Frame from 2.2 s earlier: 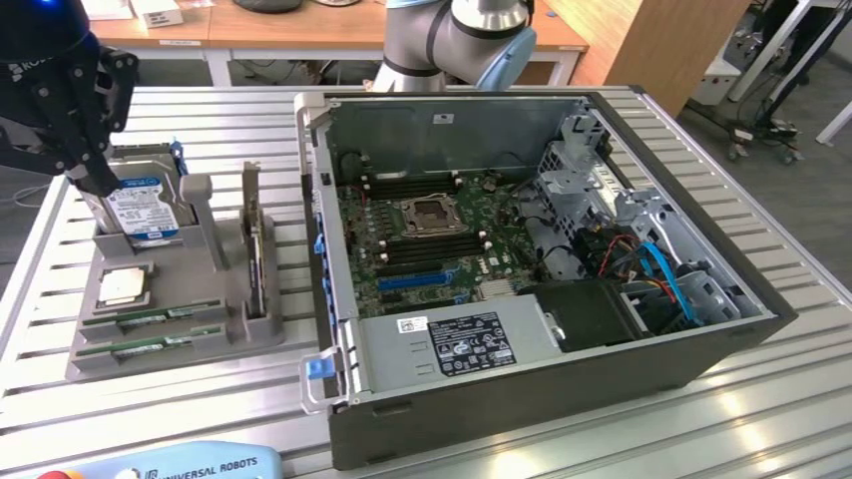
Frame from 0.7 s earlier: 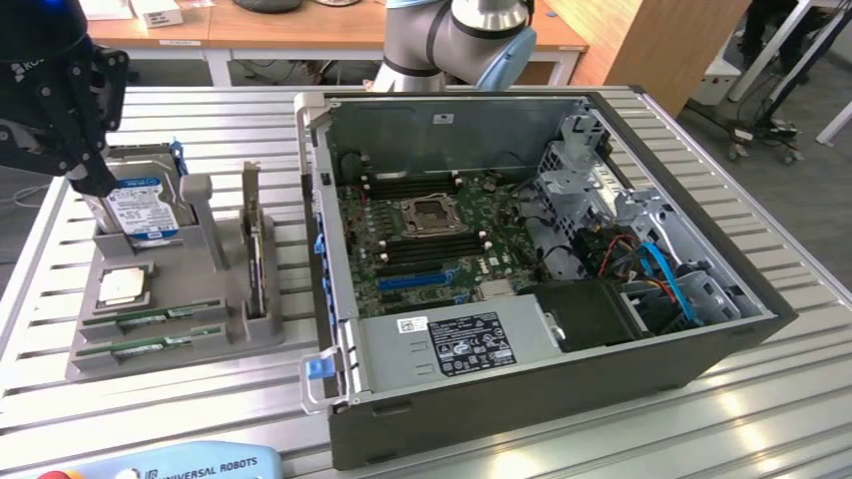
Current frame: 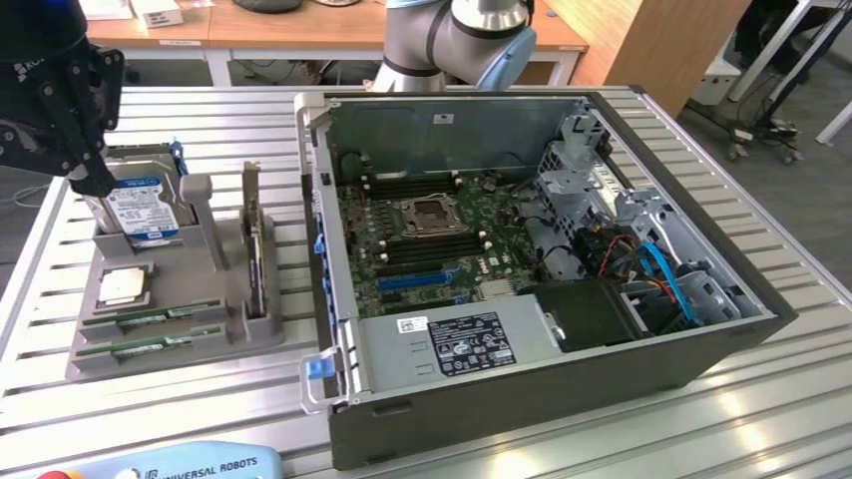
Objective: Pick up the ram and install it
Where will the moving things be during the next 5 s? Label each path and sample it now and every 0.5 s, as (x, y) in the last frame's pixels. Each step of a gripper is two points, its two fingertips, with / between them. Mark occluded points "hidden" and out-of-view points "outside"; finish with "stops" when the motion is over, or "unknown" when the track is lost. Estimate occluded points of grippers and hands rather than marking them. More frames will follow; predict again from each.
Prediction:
gripper: (98, 188)/(98, 188) (97, 189)/(97, 189) (97, 189)/(96, 189) (96, 190)/(96, 190) (95, 190)/(95, 190) (95, 191)/(95, 191) (95, 191)/(94, 192) (95, 191)/(94, 192) (95, 191)/(95, 192) (97, 186)/(92, 198) (100, 180)/(89, 203)

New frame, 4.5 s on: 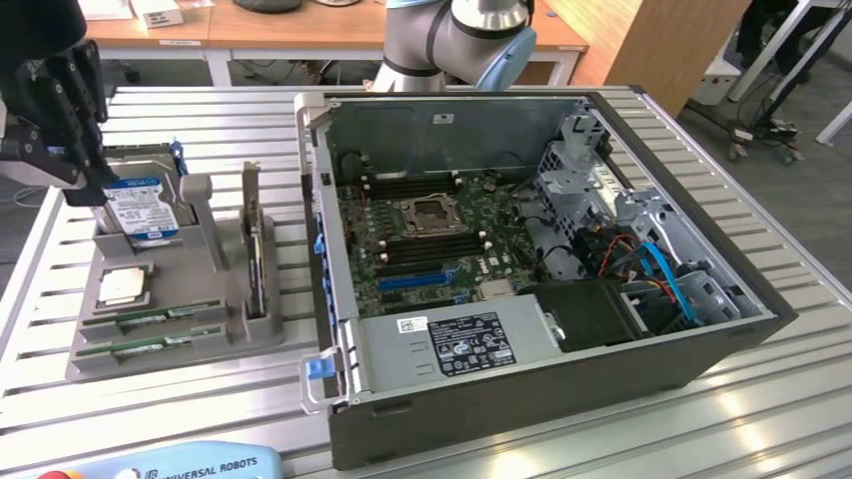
gripper: (97, 186)/(92, 198) (100, 180)/(89, 203) (100, 183)/(91, 207) (103, 189)/(95, 213) (105, 193)/(97, 216) (106, 194)/(98, 218) stops

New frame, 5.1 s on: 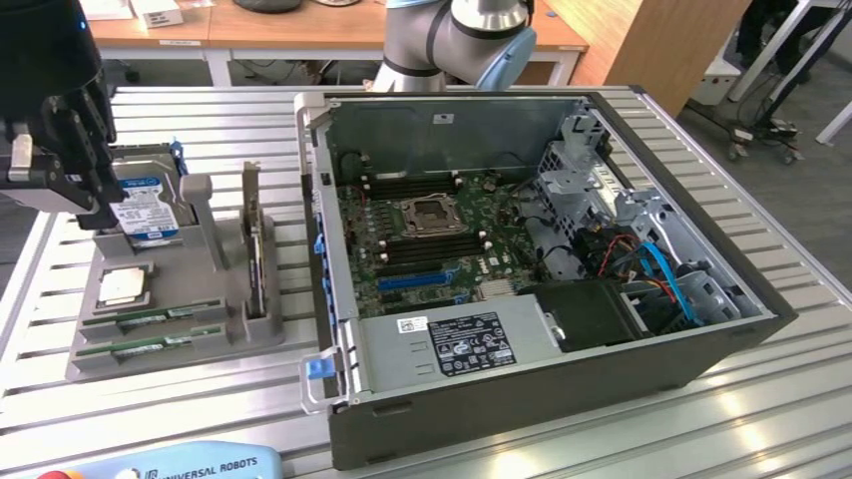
gripper: (109, 200)/(101, 223) (110, 201)/(102, 225) (110, 203)/(103, 226) (111, 205)/(104, 228) (113, 207)/(105, 230) (114, 209)/(107, 232) (116, 213)/(109, 236) (118, 217)/(111, 240) (120, 221)/(113, 244) (123, 225)/(116, 248) (125, 229)/(118, 252)

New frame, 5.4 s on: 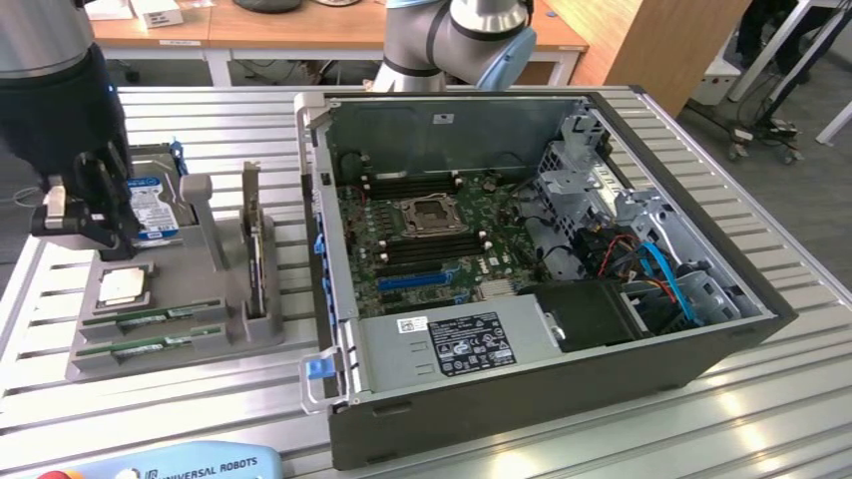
gripper: (126, 233)/(120, 255) (129, 236)/(122, 259) (130, 240)/(124, 262) (131, 241)/(125, 264) (133, 244)/(127, 267) (135, 248)/(129, 271) (137, 252)/(131, 275) (139, 256)/(133, 278) (140, 259)/(135, 281) (142, 262)/(137, 284) (145, 267)/(140, 289)

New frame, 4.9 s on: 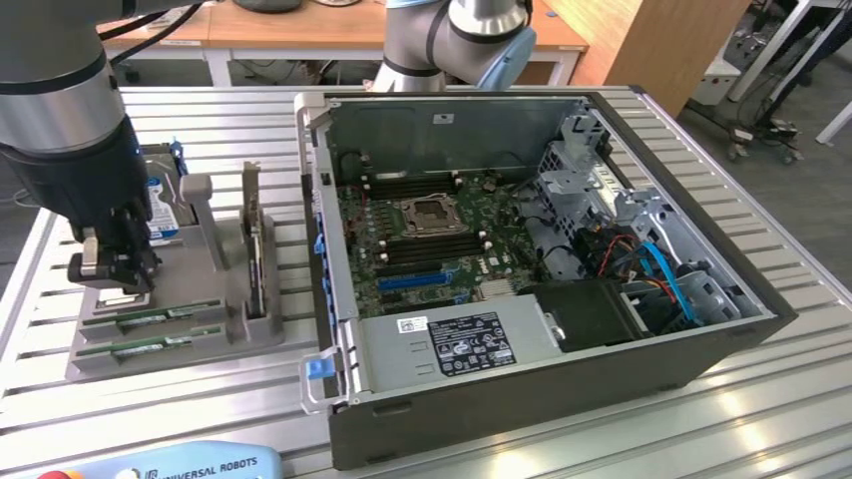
gripper: (144, 266)/(139, 288) (147, 271)/(142, 293) (149, 274)/(144, 296) (151, 277)/(146, 299) (152, 281)/(148, 302) (152, 282)/(147, 304) (151, 289)/(146, 311) (150, 296)/(145, 318) (149, 300)/(144, 323) stops

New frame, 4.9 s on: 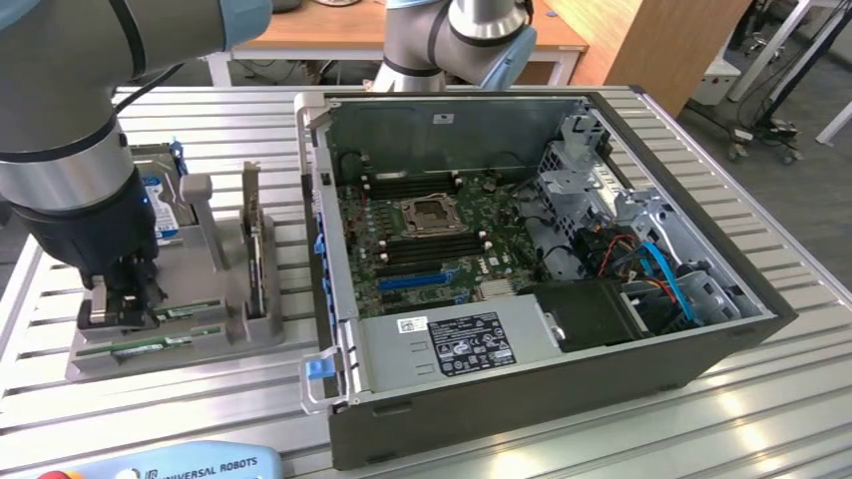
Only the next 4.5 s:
gripper: (151, 302)/(146, 326) (153, 307)/(148, 330) (155, 311)/(151, 333) (158, 314)/(153, 337) (160, 318)/(155, 340) (161, 321)/(157, 343) stops

